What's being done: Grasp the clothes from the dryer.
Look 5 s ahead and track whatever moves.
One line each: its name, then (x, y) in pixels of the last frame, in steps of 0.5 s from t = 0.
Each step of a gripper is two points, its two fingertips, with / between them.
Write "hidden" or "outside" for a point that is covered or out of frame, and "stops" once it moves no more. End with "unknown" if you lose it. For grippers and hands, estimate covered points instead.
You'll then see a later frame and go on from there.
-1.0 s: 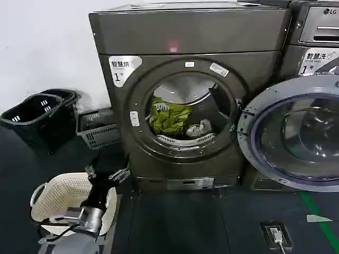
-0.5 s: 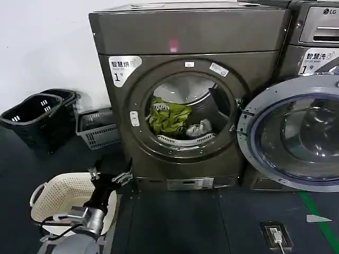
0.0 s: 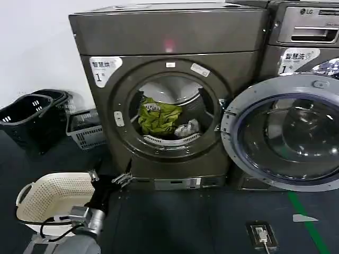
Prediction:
white cloth: (187, 129) (180, 129) (170, 129) (162, 129) (157, 133) (158, 140) (159, 147) (161, 152) stops
robot's left gripper: (106, 157)/(128, 159) (108, 158)/(130, 160) (110, 158)/(132, 160) (111, 157)/(133, 159) (112, 156)/(134, 158) (113, 156)/(135, 159) (113, 156)/(135, 159) (115, 154)/(136, 157) (126, 137)/(144, 139) (142, 121)/(157, 126) (164, 126)/(171, 138)

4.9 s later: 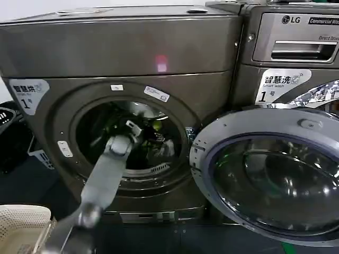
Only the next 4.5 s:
white cloth: (160, 152) (160, 152) (160, 152) (160, 153) (159, 153) (160, 153) (164, 143) (153, 129) (134, 121) (131, 121)
robot's left gripper: (160, 122)/(170, 133) (164, 137)/(165, 151) (162, 147)/(160, 161) (163, 150)/(160, 164) (162, 159)/(162, 159) (163, 158)/(163, 158) (165, 143)/(165, 143) (148, 126)/(148, 126) (129, 120)/(129, 120) (126, 120)/(126, 120)

